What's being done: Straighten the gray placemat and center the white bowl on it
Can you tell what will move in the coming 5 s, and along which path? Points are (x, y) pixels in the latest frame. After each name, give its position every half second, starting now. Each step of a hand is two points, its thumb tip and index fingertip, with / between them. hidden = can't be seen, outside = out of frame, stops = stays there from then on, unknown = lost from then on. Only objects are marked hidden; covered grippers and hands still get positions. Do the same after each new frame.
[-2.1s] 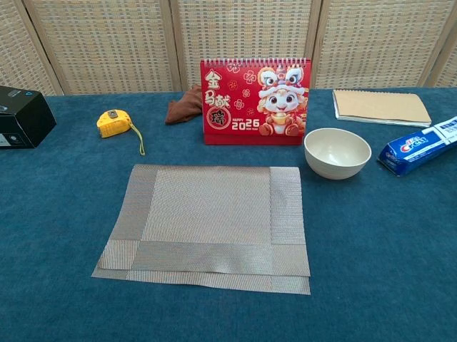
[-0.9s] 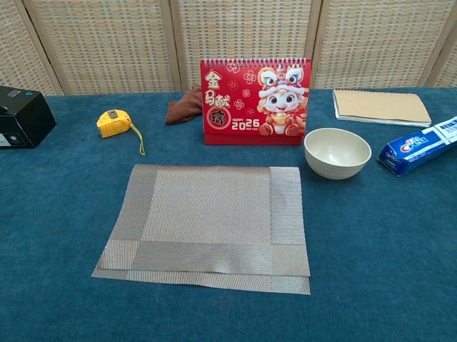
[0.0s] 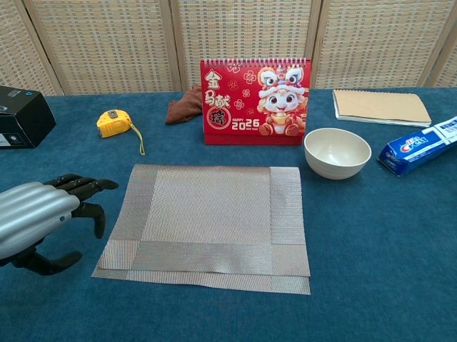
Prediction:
gray placemat: (211, 224) (211, 224) (211, 224) (211, 224) (211, 224) (210, 224) (210, 223) (208, 220) (208, 210) (208, 191) (211, 181)
left robot hand: (79, 255)/(99, 236) (90, 266)/(107, 249) (95, 271)/(111, 256) (103, 268)/(110, 262) (102, 266)/(105, 262) (102, 255)/(104, 250) (106, 221)/(108, 217) (123, 151)/(126, 146) (136, 85)/(138, 81) (141, 71)/(144, 67) (136, 67)/(140, 62)

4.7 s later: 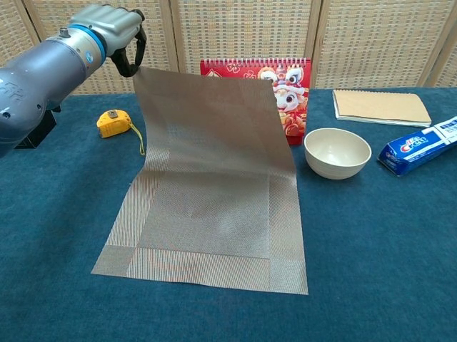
left robot hand: (136, 68)/(138, 64) (136, 66)/(141, 60) (129, 79)/(146, 28) (57, 92)/(78, 21) outside outside outside outside outside outside outside
right robot hand: outside outside outside outside outside (424, 248)/(398, 170) (347, 292)/(306, 215) (303, 298)/(268, 224) (294, 295)/(263, 225) (286, 270)/(260, 214) (285, 269)/(269, 230)

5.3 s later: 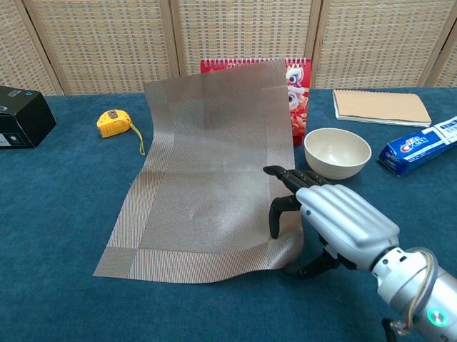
gray placemat: (213, 179) (212, 179) (216, 186) (229, 196) (257, 208) (307, 227) (326, 228) (339, 226) (345, 228) (346, 230) (346, 232)
white bowl: (337, 153) (337, 153) (337, 153) (337, 153) (339, 152) (346, 148) (348, 146) (351, 145) (358, 147) (358, 147) (363, 149)
right robot hand: (283, 269)/(275, 237) (283, 259)/(278, 237) (300, 255)/(296, 237) (336, 245)/(336, 228) (383, 216)/(383, 200) (445, 189)/(443, 173) outside outside outside outside outside

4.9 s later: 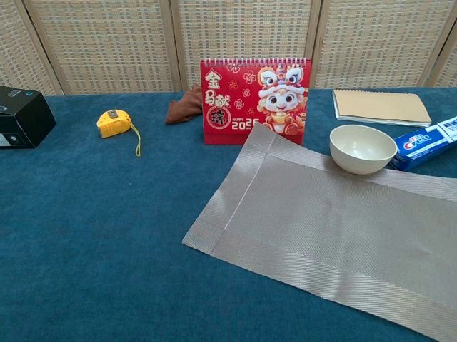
gray placemat: (346, 232) (346, 232) (346, 232) (346, 232) (346, 232) (344, 232) (334, 234) (307, 240) (272, 247) (268, 256) (261, 265)
white bowl: (363, 149) (363, 149) (363, 149) (363, 149) (363, 149) (362, 149) (353, 150) (325, 154) (289, 159) (273, 165) (258, 172)
left robot hand: outside (71, 172)/(117, 95) (139, 210)/(188, 150) (172, 237)/(221, 187) (185, 239)/(224, 205) (194, 229)/(210, 217) (183, 231)/(195, 220) (147, 241)/(160, 229) (98, 259)/(114, 246) (79, 300)/(101, 284) (56, 341)/(86, 321)

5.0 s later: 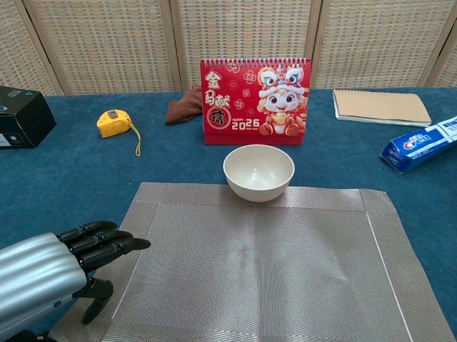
white bowl: (258, 172) (254, 175) (253, 176) (253, 176) (253, 176) (253, 176) (253, 176) (262, 174) (256, 168) (264, 200) (269, 227)
left robot hand: (56, 341)/(86, 321) (54, 341)/(81, 336) (64, 341)/(133, 286) (44, 249)/(101, 162) (126, 187)/(157, 142) (184, 195)/(209, 163) (220, 207)/(237, 185) (236, 196)/(243, 186) (226, 190)/(232, 181) (228, 223)/(234, 217) (230, 250)/(237, 244)

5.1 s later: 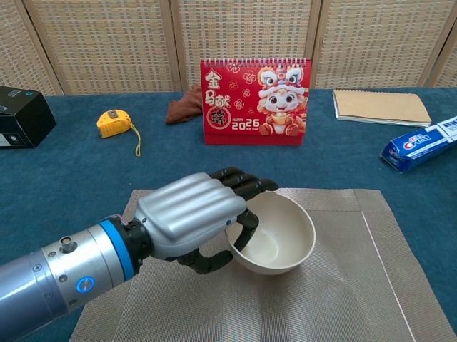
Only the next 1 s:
white bowl: (270, 232) (257, 246) (257, 246)
left robot hand: (231, 255)/(237, 249) (214, 275)/(249, 237) (180, 244)/(228, 177)

